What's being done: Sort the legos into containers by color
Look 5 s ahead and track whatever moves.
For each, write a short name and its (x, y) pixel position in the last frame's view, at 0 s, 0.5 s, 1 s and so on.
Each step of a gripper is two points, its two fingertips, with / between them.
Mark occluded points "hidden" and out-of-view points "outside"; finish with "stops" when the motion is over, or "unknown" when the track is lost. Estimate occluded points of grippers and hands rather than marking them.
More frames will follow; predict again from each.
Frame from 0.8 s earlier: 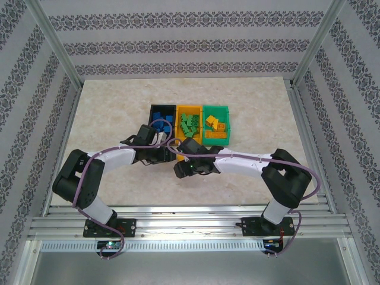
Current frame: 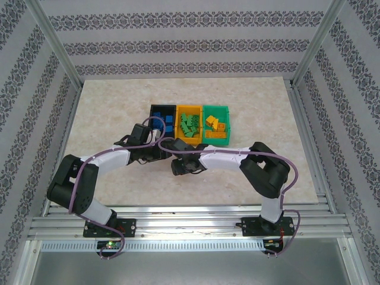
robot's left gripper: (161, 155)/(171, 153) (161, 156)/(170, 153) (164, 155)/(172, 153) (171, 154)/(180, 152) (174, 153)/(183, 152) (176, 153)/(185, 152) (175, 154)/(186, 155) (175, 153)/(186, 157) (178, 157)/(188, 160) (180, 158)/(186, 160) (182, 150)/(187, 153)
robot's right gripper: (177, 169)/(184, 167) (183, 167)/(189, 166) (200, 152)/(207, 152) (211, 136)/(218, 136) (207, 119)/(214, 121) (208, 126)/(219, 128) (208, 138)/(219, 139) stops

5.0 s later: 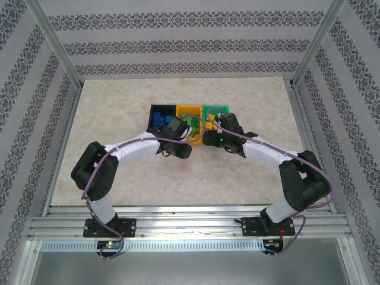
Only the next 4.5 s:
robot's left gripper: (182, 150)/(187, 152) (201, 123)/(206, 125) (216, 106)/(221, 108) (210, 112)/(221, 117) (191, 118)/(202, 123) (139, 126)/(154, 127) (99, 142)/(120, 135) (97, 146)/(118, 141) (100, 139)/(121, 135) (106, 136)/(126, 133)
robot's right gripper: (206, 137)/(217, 138) (219, 141)/(230, 143) (228, 146)/(239, 149) (229, 145)/(240, 148) (234, 143)/(246, 146) (253, 128)/(271, 131) (270, 132)/(292, 140) (264, 132)/(285, 139) (253, 130)/(274, 133) (247, 130)/(267, 131)

